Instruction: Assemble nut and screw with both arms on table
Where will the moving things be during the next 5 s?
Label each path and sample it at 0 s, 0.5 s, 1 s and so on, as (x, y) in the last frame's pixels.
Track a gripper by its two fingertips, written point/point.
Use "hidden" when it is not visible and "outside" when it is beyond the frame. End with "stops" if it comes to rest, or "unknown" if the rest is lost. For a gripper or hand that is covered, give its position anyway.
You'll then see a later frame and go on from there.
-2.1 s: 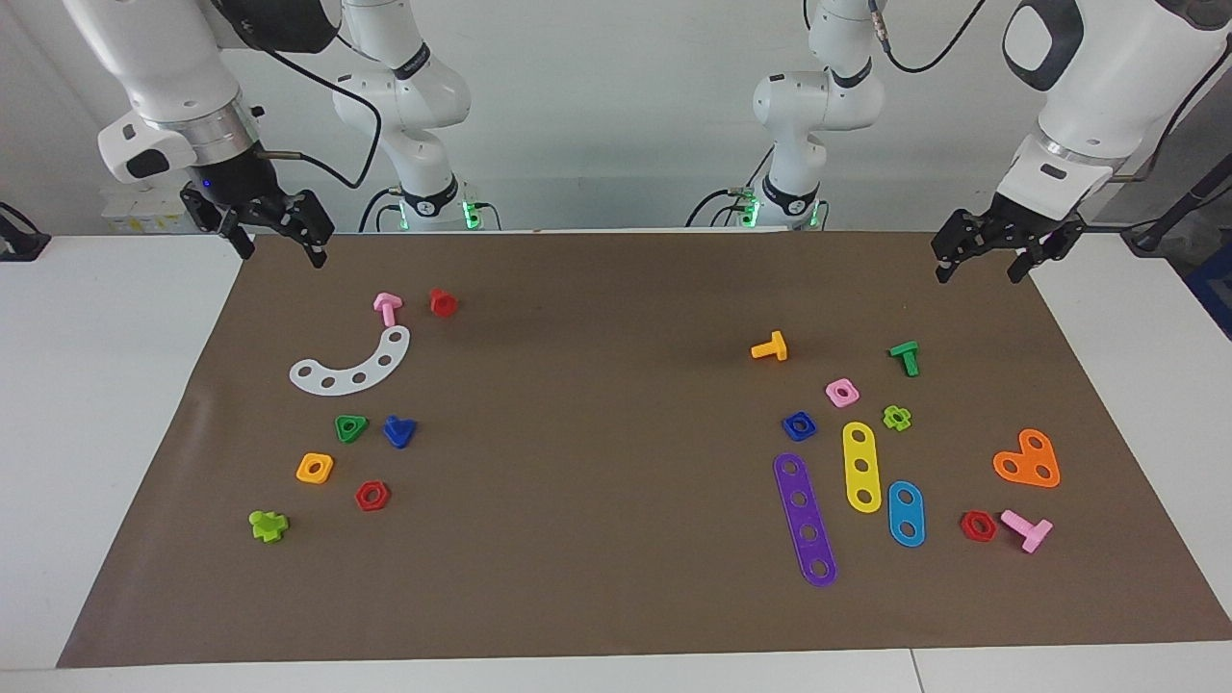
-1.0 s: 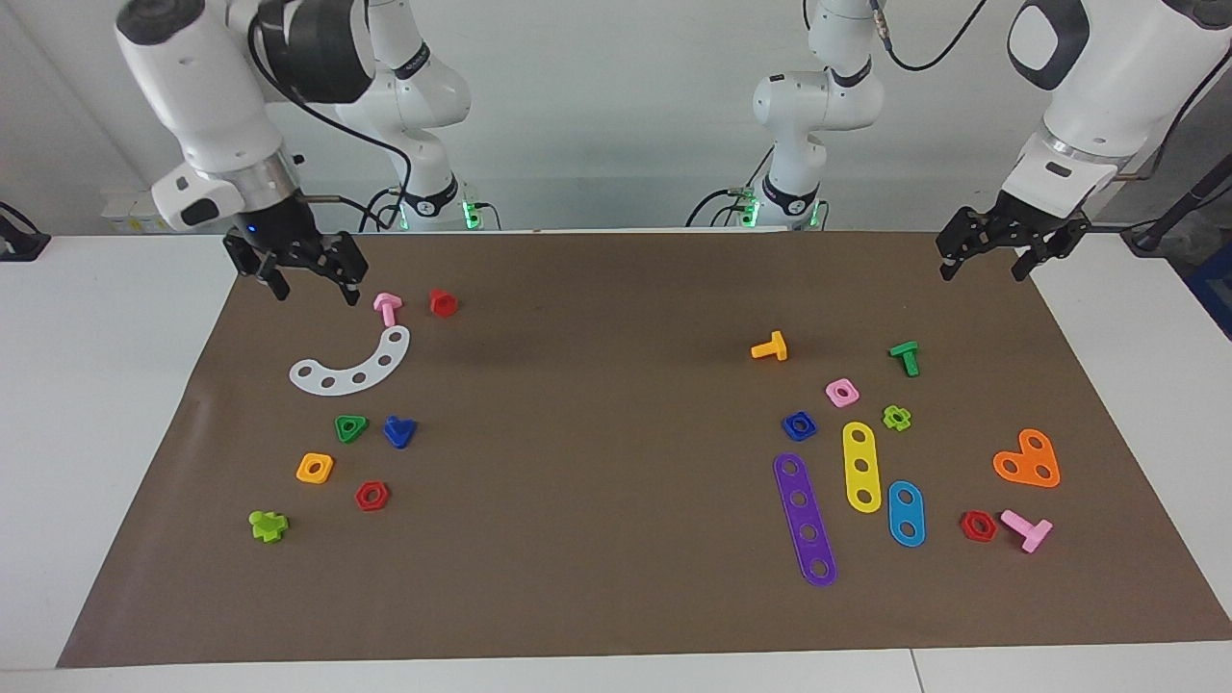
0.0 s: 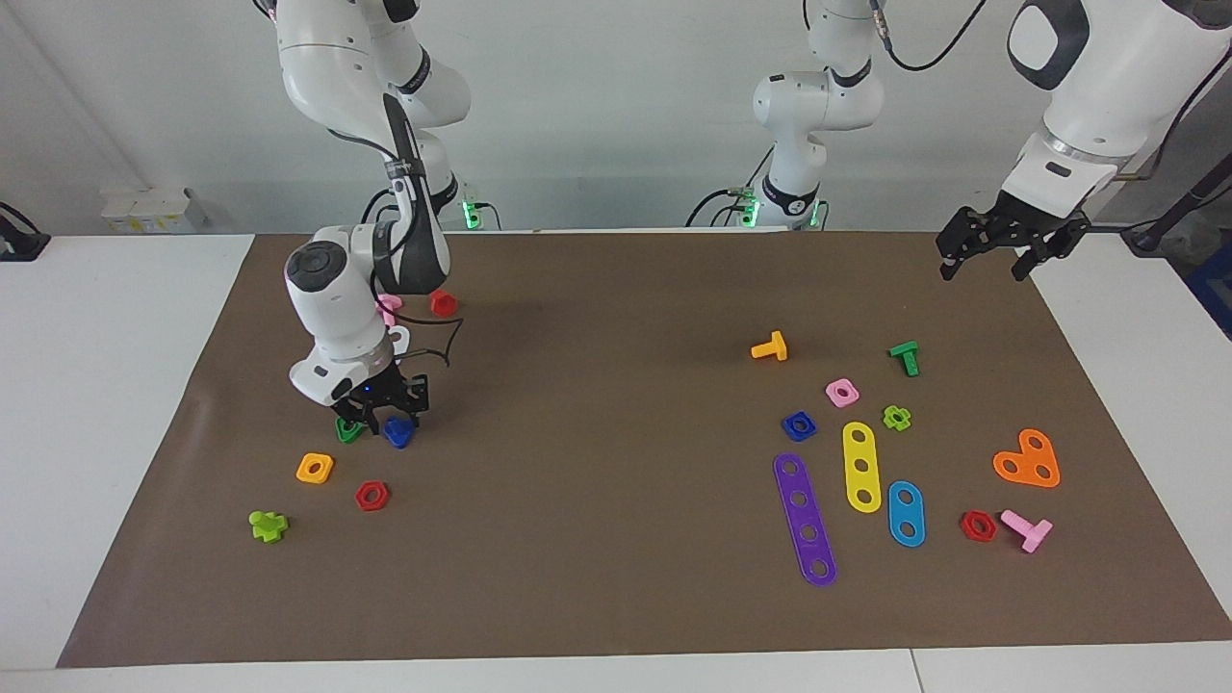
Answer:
blue triangular-head screw: (398, 431) (398, 431) (398, 431) (406, 431) (448, 426) (577, 409) (608, 431) (622, 445) stops
robot's left gripper: (951, 274)/(1018, 274) (951, 274)/(1018, 274) (951, 274)/(1018, 274) (951, 274)/(1018, 274) (947, 274)/(1014, 274) (944, 274)/(1010, 275) (924, 279)/(988, 281) (862, 341)/(916, 336) (834, 392)/(879, 380) (801, 429)/(839, 413) (790, 439)/(822, 424)
robot's right gripper: (372, 429)/(416, 421) (382, 435)/(410, 430) (386, 435)/(406, 431) (390, 435)/(402, 433) (436, 426)/(448, 426) (579, 405)/(591, 406) (613, 439)/(625, 440) (615, 444)/(627, 445) (601, 444)/(643, 447) (490, 392)/(553, 408) (312, 318)/(377, 334)

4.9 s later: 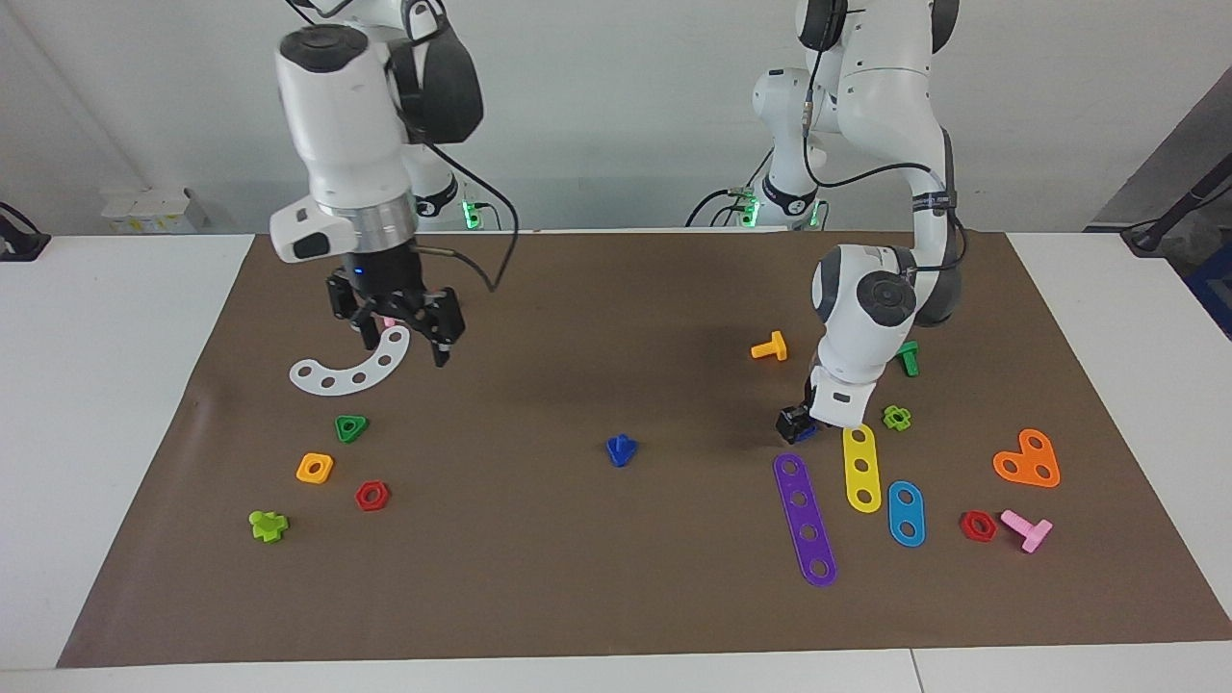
blue square nut: (799, 425) (799, 425) (799, 425) (801, 427) (805, 428) (783, 433) (716, 436) (657, 436) (624, 437) stops
robot's left gripper: (790, 440)/(824, 425) (786, 435)/(816, 422) (786, 430)/(815, 417) (788, 429)/(812, 418) (790, 429)/(813, 421) (788, 442)/(812, 434) (695, 433)/(723, 430) (642, 434)/(671, 434) (609, 433)/(637, 434) stops
robot's right gripper: (338, 331)/(403, 347) (221, 254)/(288, 267) (243, 239)/(310, 250) (249, 240)/(316, 250) stops

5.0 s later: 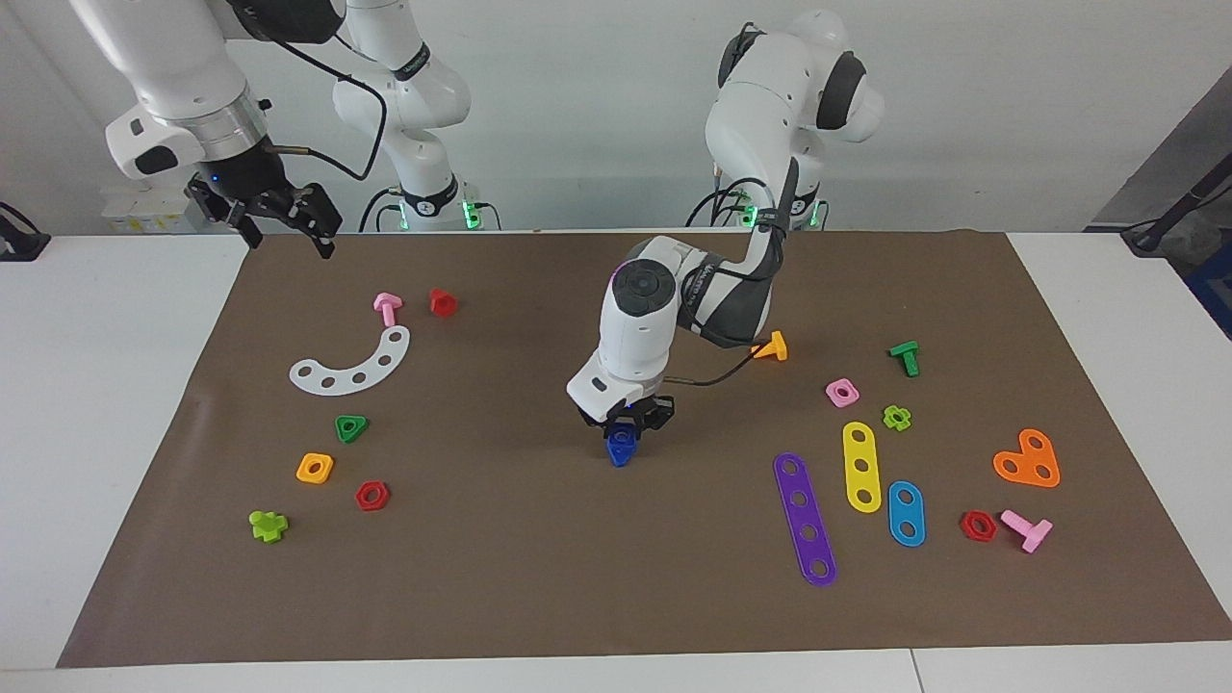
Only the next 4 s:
robot's left gripper: (607, 434)/(635, 435) (608, 438)/(635, 440) (596, 437)/(649, 440) (680, 451)/(736, 446) (883, 398)/(941, 395) (932, 346)/(989, 345) (929, 280)/(990, 279) (922, 280)/(985, 279) (929, 271)/(995, 273)

